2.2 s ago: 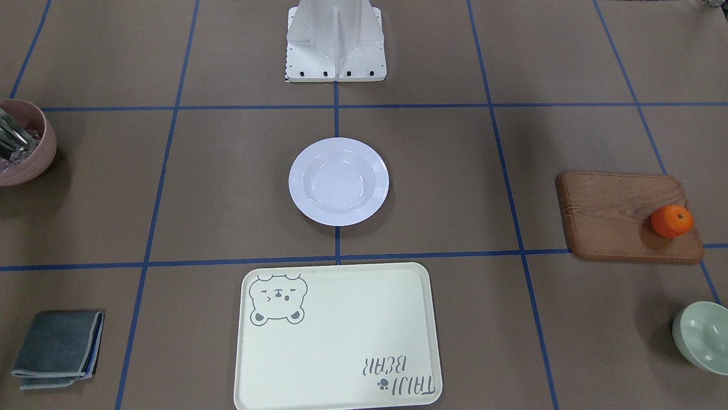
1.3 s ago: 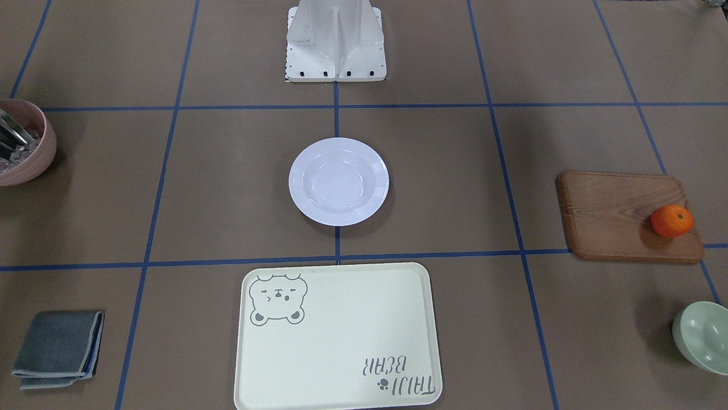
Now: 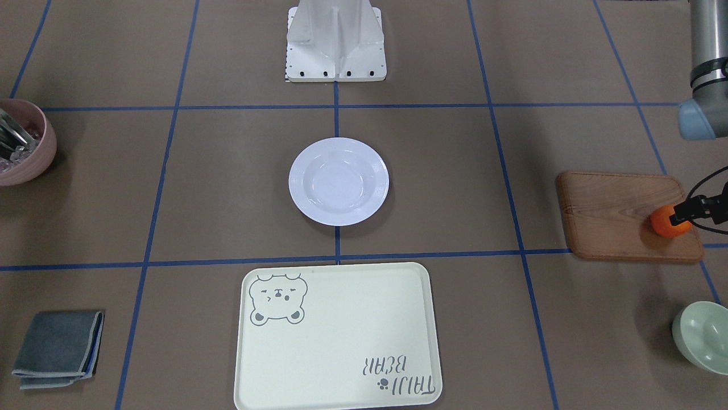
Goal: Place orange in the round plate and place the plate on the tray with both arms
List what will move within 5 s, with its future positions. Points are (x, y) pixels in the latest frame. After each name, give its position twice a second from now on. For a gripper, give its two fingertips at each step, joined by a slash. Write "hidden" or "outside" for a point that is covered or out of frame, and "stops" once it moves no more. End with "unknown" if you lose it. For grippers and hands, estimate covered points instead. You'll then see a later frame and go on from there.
orange: (671, 221) (670, 221) (670, 221) (669, 220) (668, 220) (645, 218) (554, 212) (464, 206) (385, 199) (366, 191) (347, 184)
robot's left gripper: (709, 223)/(669, 224) (704, 229)/(664, 229) (702, 229)/(662, 230) (699, 227)/(661, 230) (693, 224)/(657, 228) (678, 224)/(652, 227) (609, 223)/(585, 230) (487, 212)/(463, 223) (390, 190)/(364, 200) (359, 173)/(334, 182) (353, 176)/(327, 185)
robot's right gripper: outside outside outside outside outside outside outside (99, 195)/(54, 200) (219, 177)/(177, 180) (259, 160)/(219, 165) (271, 155)/(231, 159)

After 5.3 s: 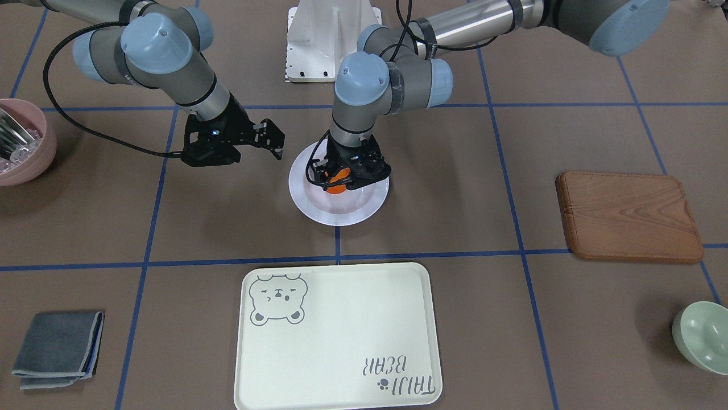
orange: (336, 179) (334, 181) (333, 182) (333, 182) (333, 182) (333, 182) (334, 182) (341, 184) (344, 206) (347, 237) (351, 289)
white round plate: (339, 181) (339, 181) (339, 181) (339, 181) (339, 181) (339, 181) (340, 181) (345, 183) (345, 200) (342, 223) (346, 272)
robot's left gripper: (352, 178)/(326, 186) (362, 181)/(327, 192) (389, 184)/(352, 196) (408, 188)/(371, 202) (412, 189)/(375, 203) (413, 189)/(377, 204) (413, 189)/(377, 203) (413, 188)/(376, 202) (416, 189)/(380, 203) (427, 184)/(391, 199) (442, 173)/(408, 187)
robot's right gripper: (280, 157)/(242, 160) (303, 163)/(272, 165) (301, 161)/(280, 163) (283, 165)/(273, 168) (285, 159)/(279, 164) (302, 168)/(292, 173) (306, 171)/(294, 175) (313, 171)/(306, 174) (314, 167)/(314, 167) (302, 194)/(302, 194) (324, 259)/(323, 259)

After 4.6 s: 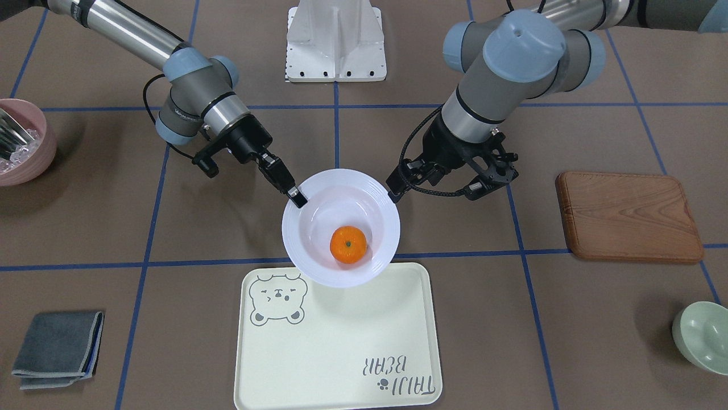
orange: (348, 244) (352, 303) (353, 342) stops
white round plate: (341, 228) (348, 285) (352, 324) stops
robot's left gripper: (430, 182)/(394, 197) (445, 171)/(411, 185) (450, 166)/(416, 179) (449, 166)/(415, 179) (457, 169)/(423, 182) (534, 186)/(497, 193) (659, 195)/(613, 193) outside/(689, 179) outside outside/(724, 159) outside/(723, 155)
robot's right gripper: (304, 209)/(304, 209) (326, 271)/(325, 271) (323, 295)/(322, 294) (305, 267)/(302, 261) (281, 219)/(275, 214) (232, 228)/(214, 222) (102, 243)/(60, 247) outside outside outside outside

